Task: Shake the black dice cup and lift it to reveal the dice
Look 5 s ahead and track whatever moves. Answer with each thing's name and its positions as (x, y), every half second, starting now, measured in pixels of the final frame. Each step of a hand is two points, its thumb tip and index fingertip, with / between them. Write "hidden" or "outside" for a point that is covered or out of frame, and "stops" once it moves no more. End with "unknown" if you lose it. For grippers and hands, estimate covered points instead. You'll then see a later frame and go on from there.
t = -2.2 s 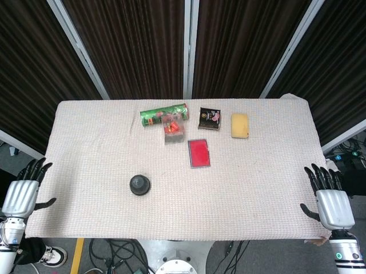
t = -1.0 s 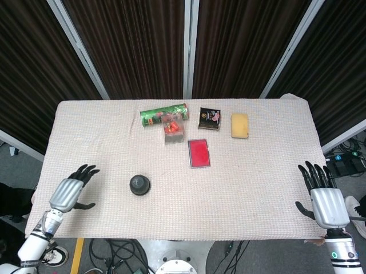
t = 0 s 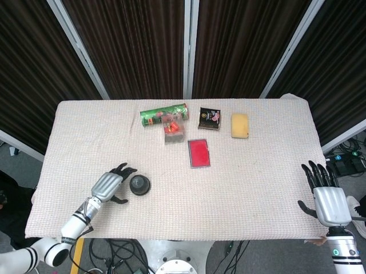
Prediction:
black dice cup: (139, 184) (139, 184) (139, 184) (140, 184) (140, 184) (141, 183) (141, 181) (141, 178) (140, 170) (140, 159) (141, 155)
round black dice tray with white dice: (140, 186) (140, 186) (141, 186) (141, 186) (141, 186) (142, 185) (142, 183) (143, 180) (141, 172) (142, 161) (143, 157)
left robot hand: (127, 201)/(137, 170) (134, 201)/(144, 171) (137, 200)/(147, 169) (140, 199)/(149, 168) (140, 197)/(148, 167) (141, 197)/(149, 167) (142, 195)/(148, 170) (142, 191)/(148, 169) (142, 184)/(147, 162) (143, 174)/(147, 151) (145, 170)/(148, 147)

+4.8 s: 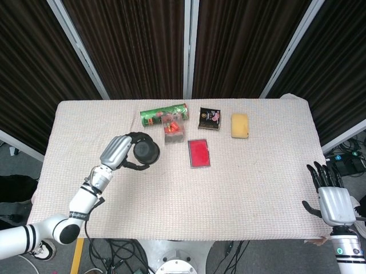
black dice cup: (145, 151) (140, 163) (153, 171) (155, 176) (123, 152) (161, 178) (149, 179) stops
round black dice tray with white dice: (147, 152) (142, 164) (154, 173) (156, 178) (124, 154) (162, 180) (149, 181) stops
left robot hand: (149, 166)/(153, 142) (143, 176)/(146, 155) (153, 184)/(160, 163) (156, 190)/(162, 168) (127, 165)/(127, 144) (162, 193)/(168, 170) (151, 192)/(154, 171) (154, 192)/(157, 171) (153, 191)/(156, 170) (153, 192)/(157, 170) (153, 191)/(156, 166)

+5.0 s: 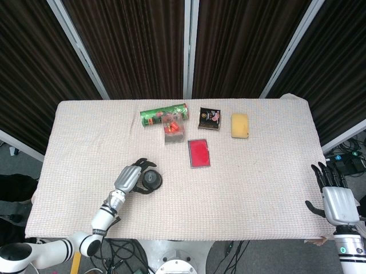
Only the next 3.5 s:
black dice cup: (152, 179) (152, 180) (151, 175) (142, 162) (122, 157) (107, 164) (102, 167) (101, 169)
left robot hand: (153, 191)/(156, 166) (152, 191)/(156, 168) (151, 186)/(155, 166) (143, 174)/(145, 150) (133, 165)/(130, 133) (118, 163)/(112, 130) (85, 193)/(81, 159) (59, 210)/(55, 174)

